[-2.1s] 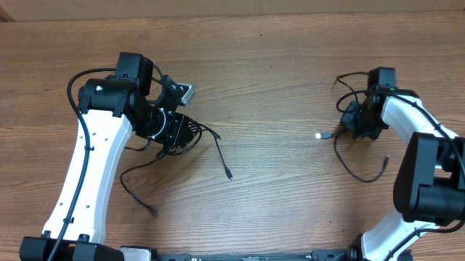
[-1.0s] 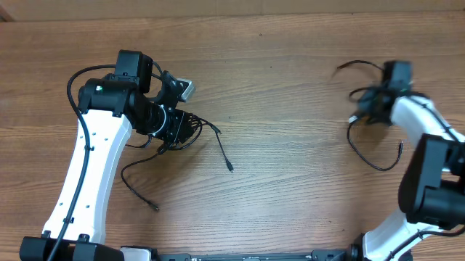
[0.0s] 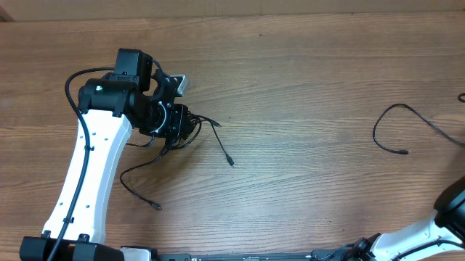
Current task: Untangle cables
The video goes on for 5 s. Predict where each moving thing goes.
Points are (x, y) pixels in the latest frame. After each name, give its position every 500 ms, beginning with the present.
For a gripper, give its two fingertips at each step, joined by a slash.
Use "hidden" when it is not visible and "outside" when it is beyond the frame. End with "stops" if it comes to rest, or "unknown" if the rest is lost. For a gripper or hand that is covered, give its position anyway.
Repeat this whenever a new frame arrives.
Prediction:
short black USB cable: (413, 128) (416, 128) (416, 128) (416, 128) (414, 127) (423, 130) (439, 135) (441, 133) stops
long black cable: (160, 155) (157, 158) (164, 170) stops
black cable with silver plug: (197, 133) (195, 135) (198, 144) stops
robot's left gripper: (190, 128)/(192, 128) (188, 125)/(194, 126) (188, 125)/(194, 125) (176, 121)/(208, 121) stops
robot's right gripper: outside outside (389, 83)/(416, 103) (367, 119)/(396, 130) (364, 134)/(380, 135) (388, 137)/(388, 137) outside (448, 95)/(448, 95) (424, 128)/(424, 128) (428, 142)/(428, 142) (438, 117)/(460, 136)

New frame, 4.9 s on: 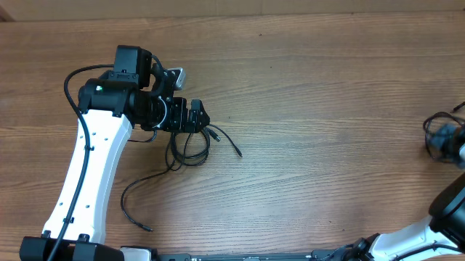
long black cable: (164, 170) (164, 170) (164, 170) (171, 158) (191, 123) (211, 88) (221, 87) (229, 94) (233, 93) (229, 95) (240, 82)
black cable with silver plug: (198, 144) (198, 144) (198, 144) (202, 138) (216, 122) (230, 106) (241, 113) (251, 126) (255, 127) (253, 128) (283, 128)
robot's left gripper: (176, 121)/(208, 120) (177, 108)/(209, 109) (161, 137)/(197, 131) (179, 161)/(203, 156) (189, 150)/(189, 150) (199, 62)/(199, 62) (216, 62)/(216, 62) (224, 57)/(225, 57) (230, 54)/(230, 54) (231, 51)/(232, 51) (229, 57)/(229, 57)
robot's right gripper: (440, 139)/(459, 154) (413, 66)/(435, 90) (375, 72)/(393, 95) (373, 73)/(392, 96) (367, 86)/(385, 111) (311, 102)/(334, 118) (274, 103)/(297, 112) (258, 114)/(277, 122) (263, 113)/(282, 122) (252, 119)/(270, 127) (267, 119)/(267, 119)

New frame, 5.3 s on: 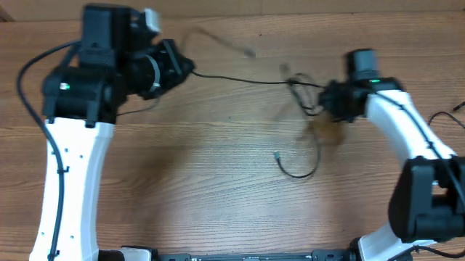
long black cable: (248, 73) (253, 73) (236, 86) (237, 131) (240, 126) (234, 123) (228, 122) (230, 115) (232, 111) stops
black cable with silver plug: (306, 128) (347, 118) (340, 107) (328, 109) (313, 100) (303, 98) (300, 98) (295, 97) (291, 96) (291, 96) (291, 87)
robot's left gripper: (187, 64)/(187, 64) (166, 61)/(166, 61) (153, 75)/(160, 70) (169, 88)/(206, 71) (224, 100)/(256, 81) (272, 89)/(289, 70) (287, 106)/(300, 90) (292, 66)/(302, 46) (290, 68)/(301, 52) (299, 64)/(317, 68) (300, 57)/(301, 57)
robot's right gripper: (331, 105)/(331, 105) (385, 101)/(385, 101) (359, 70)/(359, 70) (339, 62)/(339, 62) (325, 50)/(325, 50) (316, 51)/(316, 51) (310, 51)/(310, 51) (310, 53)/(310, 53) (309, 49)/(309, 49) stops

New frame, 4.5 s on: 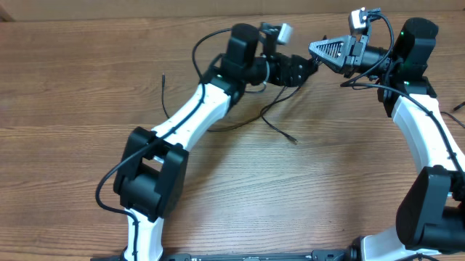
long black cable: (232, 111) (232, 109) (227, 108) (238, 112) (250, 108) (255, 104) (256, 102) (256, 102) (254, 105) (249, 111) (235, 110)
black cable with silver plug: (291, 96) (291, 87) (282, 77) (289, 66) (296, 71) (298, 68) (296, 59) (296, 59) (298, 60) (302, 64) (283, 73)
robot's left gripper: (299, 64)/(317, 68) (300, 57)/(301, 57) (264, 44)/(264, 44) (248, 37)/(249, 37) (207, 27)/(207, 27) (231, 46)/(233, 45) (247, 60)/(279, 57) (281, 63)/(307, 65) (293, 69)/(303, 70) (301, 70)/(301, 70) (279, 49)/(279, 49)
robot's right gripper: (311, 48)/(311, 48) (311, 48)/(311, 48) (326, 63)/(326, 63) (347, 78)/(347, 78) (365, 79)/(366, 79) (313, 63)/(313, 63) (323, 60)/(332, 67) (369, 76)/(378, 91) (366, 81)/(376, 98) (349, 93)/(359, 106) (319, 100)/(323, 105)

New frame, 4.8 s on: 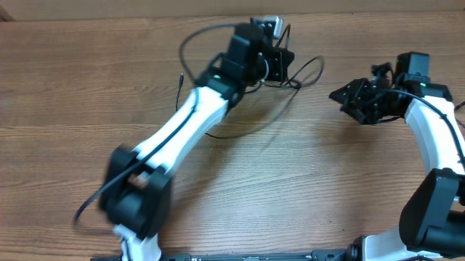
long black cable: (241, 110) (225, 109) (211, 109) (207, 111) (204, 113) (204, 114) (206, 118) (208, 119) (208, 119) (213, 121) (216, 128)
black cable with silver plug: (294, 69) (268, 80) (247, 89) (244, 95) (242, 100) (237, 100) (232, 95) (229, 93) (228, 96) (233, 99) (239, 103)
robot's left gripper: (292, 57)/(293, 57) (262, 43)/(262, 43) (225, 49)/(226, 49) (221, 52)/(221, 52) (227, 58)/(227, 58) (224, 56)/(224, 56) (223, 55)/(223, 55) (218, 51)/(219, 51) (245, 61)/(245, 61) stops
robot's right gripper: (332, 97)/(341, 107) (295, 109)/(298, 112) (277, 118)/(279, 118) (269, 118)/(269, 102) (265, 109)/(265, 93) (259, 116)/(257, 104) (245, 109)/(245, 109) (241, 106)/(242, 106) (223, 88)/(229, 85) (234, 83)/(256, 83) (292, 75)/(321, 87)

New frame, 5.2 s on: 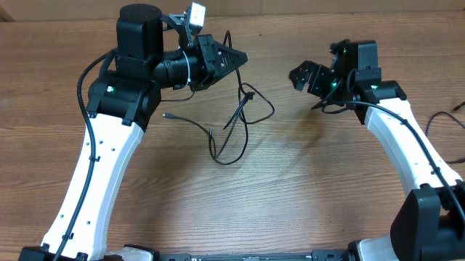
long black cable: (216, 132) (216, 133) (217, 134) (216, 131) (218, 124) (227, 125) (234, 127) (229, 126) stops
black cable with silver plug: (241, 106) (235, 111) (234, 113) (229, 111) (232, 107) (251, 108) (260, 108) (238, 115) (225, 118) (227, 114) (230, 110)
robot's left gripper: (244, 57)/(244, 57) (221, 62)/(221, 61) (212, 71)/(212, 71) (201, 75)/(201, 75) (212, 82)/(212, 82) (212, 82)/(212, 82) (206, 83)/(206, 83) (188, 77)/(188, 77) (184, 76)/(184, 76) (205, 57)/(205, 57) (231, 61)/(231, 61)
robot's right gripper: (288, 77)/(316, 87) (270, 88)/(283, 88) (250, 120)/(260, 114) (226, 144)/(242, 134) (231, 114)/(255, 106) (245, 105)/(245, 105) (267, 91)/(267, 91) (276, 127)/(276, 127) (266, 131)/(286, 129) (254, 124)/(276, 106) (259, 90)/(259, 90)

